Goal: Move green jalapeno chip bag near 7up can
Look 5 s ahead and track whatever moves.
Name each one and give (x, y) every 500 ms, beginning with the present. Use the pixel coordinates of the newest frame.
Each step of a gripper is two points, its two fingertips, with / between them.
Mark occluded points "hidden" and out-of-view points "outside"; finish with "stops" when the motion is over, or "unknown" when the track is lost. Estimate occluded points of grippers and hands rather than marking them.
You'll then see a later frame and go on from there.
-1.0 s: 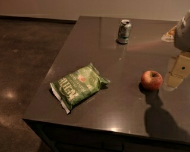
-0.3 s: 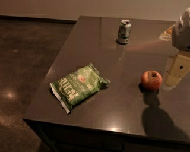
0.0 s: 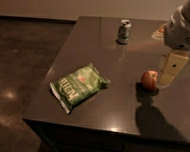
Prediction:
green jalapeno chip bag: (78, 87) (78, 87) (78, 87) (78, 87) (78, 87) (78, 87) (77, 86) (78, 77) (83, 66) (89, 57) (99, 47)
robot gripper: (160, 87)/(153, 37) (141, 87)/(129, 39) (122, 88)/(106, 45) (112, 90)/(94, 50) (105, 90)/(88, 57) (99, 90)/(85, 64) (93, 86)/(86, 71) (92, 75)/(89, 67) (96, 63)/(92, 56) (102, 54)/(99, 47) (111, 45)/(108, 39)

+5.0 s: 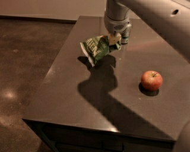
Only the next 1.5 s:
green jalapeno chip bag: (99, 47) (110, 46) (115, 45) (118, 45)
robot gripper: (111, 45)/(108, 39) (121, 43)/(118, 37) (125, 43)/(123, 37) (128, 43)/(125, 37)

